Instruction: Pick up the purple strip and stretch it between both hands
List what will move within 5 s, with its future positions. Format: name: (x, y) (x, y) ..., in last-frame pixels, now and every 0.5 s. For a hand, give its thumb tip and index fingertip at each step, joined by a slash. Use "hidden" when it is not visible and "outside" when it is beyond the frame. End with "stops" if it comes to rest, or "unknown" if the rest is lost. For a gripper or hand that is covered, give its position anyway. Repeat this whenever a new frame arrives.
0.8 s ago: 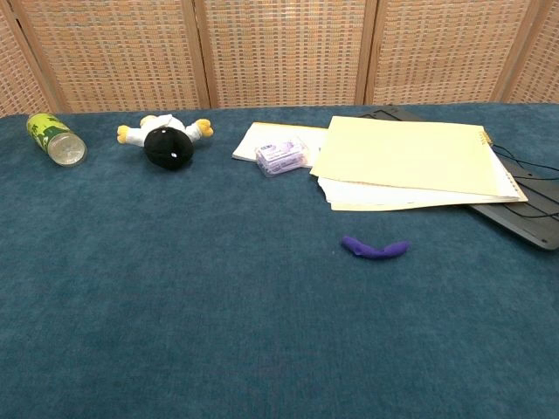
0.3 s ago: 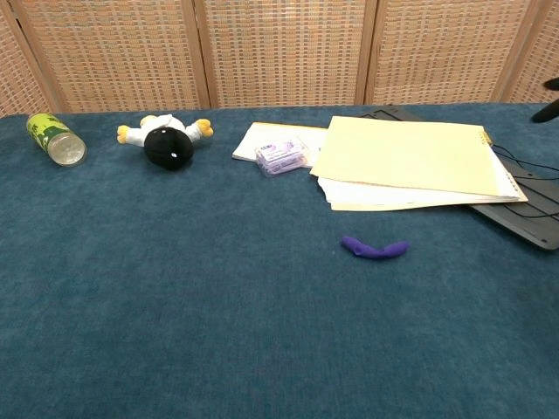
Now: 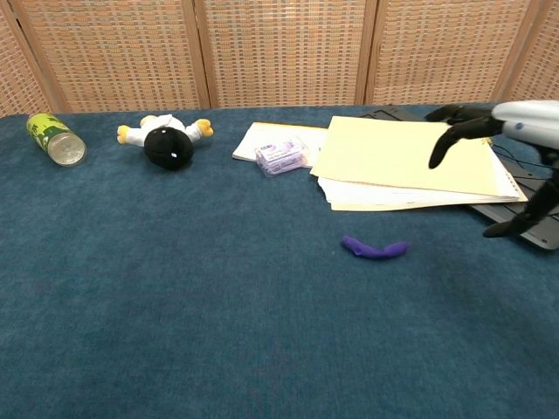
purple clay strip: (375, 251) (375, 251) (375, 251) (379, 252) (379, 252) (379, 252) (377, 252) (362, 245) (318, 208) (285, 177) (262, 156)
right robot hand: (486, 234)/(431, 167) (385, 246)/(361, 215) (373, 253)/(355, 232) (385, 259)/(370, 244) (393, 262)/(382, 248) (393, 262)/(385, 250) (387, 259)/(381, 250) (375, 250)/(368, 242) (334, 212)/(327, 203) (302, 182)/(297, 173) (281, 161)/(277, 153)

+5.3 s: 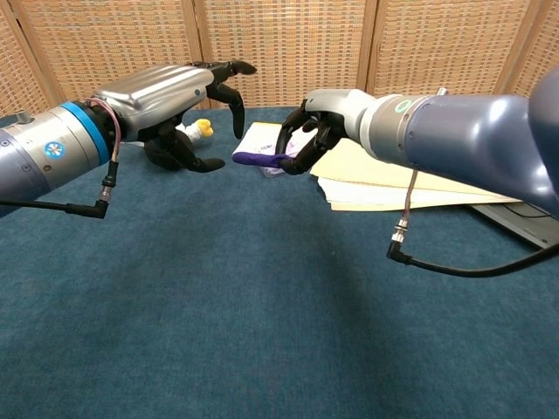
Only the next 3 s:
purple clay strip: (263, 160) (264, 166) (266, 169) (270, 172) (271, 173) (272, 168) (269, 152)
left robot hand: (223, 163)/(238, 136) (244, 173)/(258, 152) (248, 174)/(259, 157) (252, 174)/(261, 163) (252, 173)/(259, 164) (249, 166)/(254, 158) (231, 146)/(231, 139)
right robot hand: (281, 163)/(279, 155) (283, 168)/(280, 161) (285, 172)/(281, 164) (286, 176)/(283, 168) (286, 178)/(284, 170) (290, 173)/(288, 166) (304, 161)/(300, 154)

